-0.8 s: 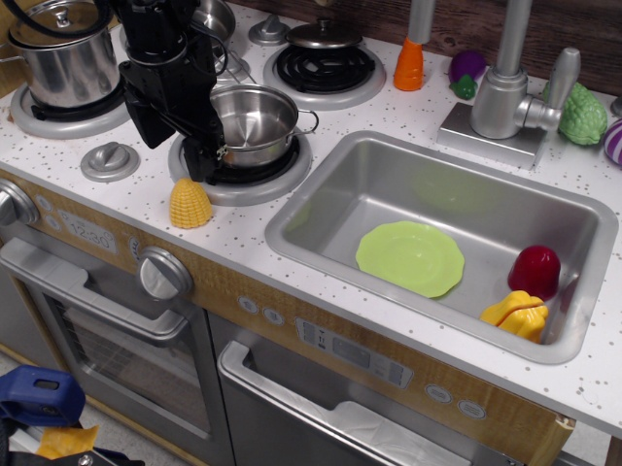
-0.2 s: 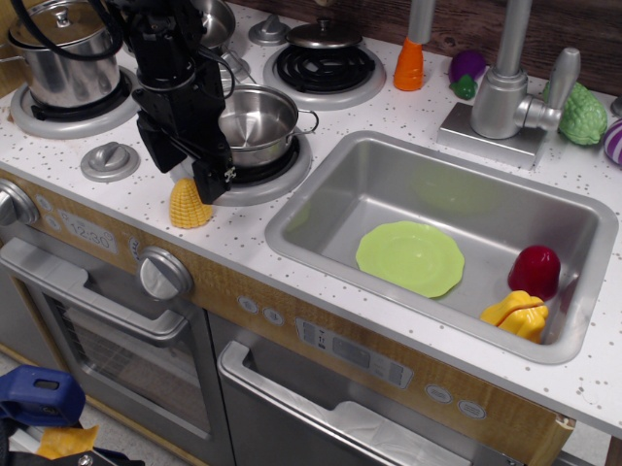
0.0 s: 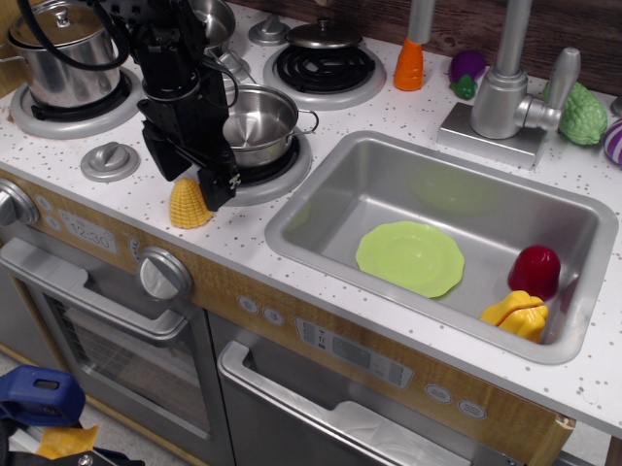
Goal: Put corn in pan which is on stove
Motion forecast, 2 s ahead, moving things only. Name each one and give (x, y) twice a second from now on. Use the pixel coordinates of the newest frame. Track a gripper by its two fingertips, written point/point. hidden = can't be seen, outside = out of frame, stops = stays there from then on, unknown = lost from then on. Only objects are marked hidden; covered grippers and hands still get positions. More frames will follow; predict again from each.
yellow toy corn: (191, 204) (191, 204) (192, 207) (200, 165) (211, 110)
black gripper: (170, 180)/(213, 210) (164, 193)/(210, 221) (168, 207)/(207, 228) (179, 166)/(214, 188) (193, 108)/(225, 133)

